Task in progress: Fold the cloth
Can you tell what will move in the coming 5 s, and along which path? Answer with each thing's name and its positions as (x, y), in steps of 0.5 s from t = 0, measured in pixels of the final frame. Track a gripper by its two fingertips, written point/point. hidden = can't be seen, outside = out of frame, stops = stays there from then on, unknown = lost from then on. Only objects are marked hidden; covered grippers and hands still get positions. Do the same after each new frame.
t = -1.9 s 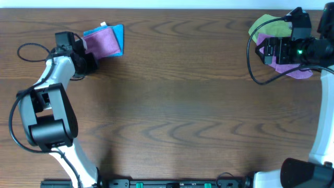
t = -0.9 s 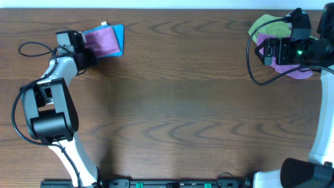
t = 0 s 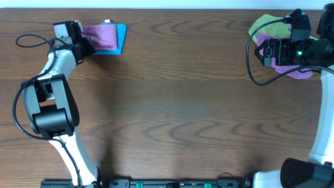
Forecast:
robot's left gripper: (91, 46)/(92, 46) (97, 48)/(97, 48) (93, 51)/(94, 51) (84, 62)/(110, 59) (79, 117)/(108, 118) (78, 122)/(108, 123) (78, 122)/(108, 123) (67, 93)/(101, 99) (90, 93)/(118, 105) (97, 102)/(122, 112) (90, 107)/(116, 111)
robot's right gripper: (256, 52)/(283, 51) (255, 51)/(282, 51) (254, 51)/(281, 51) (264, 57)/(297, 54) (253, 121)/(291, 115) (252, 136)/(288, 132) (251, 141)/(286, 137) stops

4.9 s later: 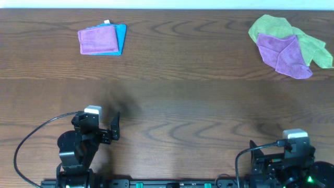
robot's left gripper: (92, 107)/(117, 112) (80, 115)/(105, 112) (72, 118)/(97, 111) stops
robot's right gripper: (251, 141)/(286, 137) (251, 141)/(286, 137) (251, 141)/(286, 137) (251, 141)/(286, 137) (251, 141)/(286, 137) (253, 123)/(290, 119) (236, 115)/(265, 111) stops

